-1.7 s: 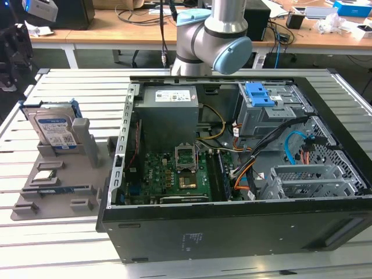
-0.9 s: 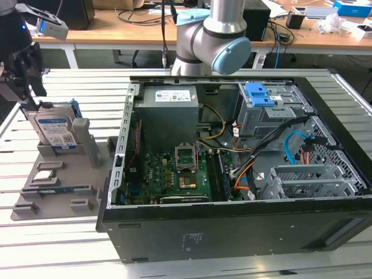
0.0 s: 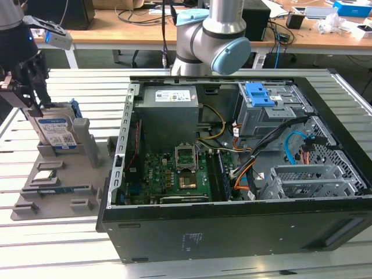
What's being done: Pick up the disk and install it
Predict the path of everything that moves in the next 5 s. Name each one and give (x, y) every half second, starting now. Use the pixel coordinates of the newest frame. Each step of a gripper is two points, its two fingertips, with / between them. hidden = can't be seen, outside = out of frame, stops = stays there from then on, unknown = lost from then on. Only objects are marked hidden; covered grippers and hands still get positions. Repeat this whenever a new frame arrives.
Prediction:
hard disk in blue caddy: (56, 127) (56, 127) (56, 127) (56, 127) (56, 127) (56, 127) (56, 126) (55, 124) (55, 121) (54, 119) (53, 116)
gripper: (45, 102)/(37, 116) (47, 107)/(40, 120) (50, 111)/(42, 124) (50, 112)/(43, 125) (49, 115)/(45, 123) (49, 115)/(45, 123) (49, 115)/(45, 123) (48, 112)/(43, 120) (47, 110)/(42, 118) (45, 107)/(41, 115) (44, 103)/(39, 111)

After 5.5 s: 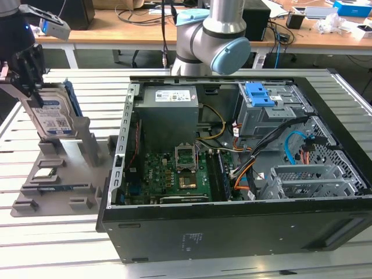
hard disk in blue caddy: (52, 111) (51, 109) (51, 106) (50, 105) (49, 102) (49, 100) (48, 97) (47, 95) (46, 92) (45, 88) (44, 85)
gripper: (41, 98)/(36, 106) (40, 95)/(35, 103) (39, 93)/(34, 101) (38, 92)/(33, 100) (37, 90)/(32, 98) (36, 87)/(31, 95) (35, 84)/(29, 92) (34, 81)/(28, 89) (32, 78)/(27, 86) (31, 75)/(25, 83) (29, 71)/(23, 79)

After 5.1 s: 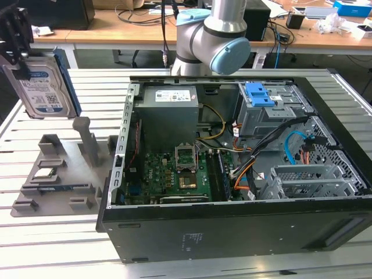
hard disk in blue caddy: (44, 84) (43, 81) (41, 77) (39, 70) (37, 63) (33, 54) (31, 48) (30, 41) (27, 35) (26, 30) (25, 28)
gripper: (29, 71)/(23, 78) (27, 67)/(21, 75) (25, 63)/(19, 71) (23, 57)/(16, 64) (18, 47)/(11, 55) (14, 39)/(7, 46) (11, 32)/(3, 38) (7, 24)/outside (3, 16)/outside outside outside

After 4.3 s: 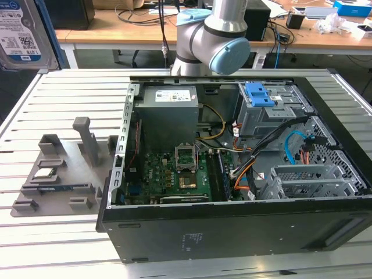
hard disk in blue caddy: (26, 31) (26, 29) (25, 26) (25, 24) (24, 21) (26, 20) (30, 20) (36, 20) (46, 20) (64, 20) (82, 20)

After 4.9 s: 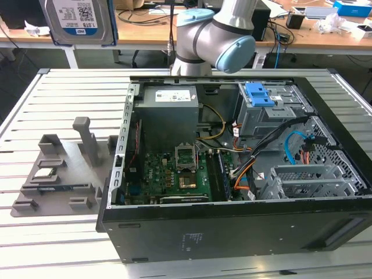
hard disk in blue caddy: (80, 20) (90, 20) (100, 20) (110, 20) (120, 20) (130, 20) (140, 20) (150, 20) (161, 20) (172, 20) (185, 20)

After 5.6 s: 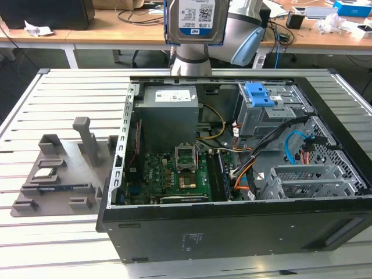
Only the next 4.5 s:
hard disk in blue caddy: (196, 20) (205, 20) (214, 20) (223, 20) (231, 20) (241, 20) (250, 20) (258, 20) (266, 20) (274, 20)

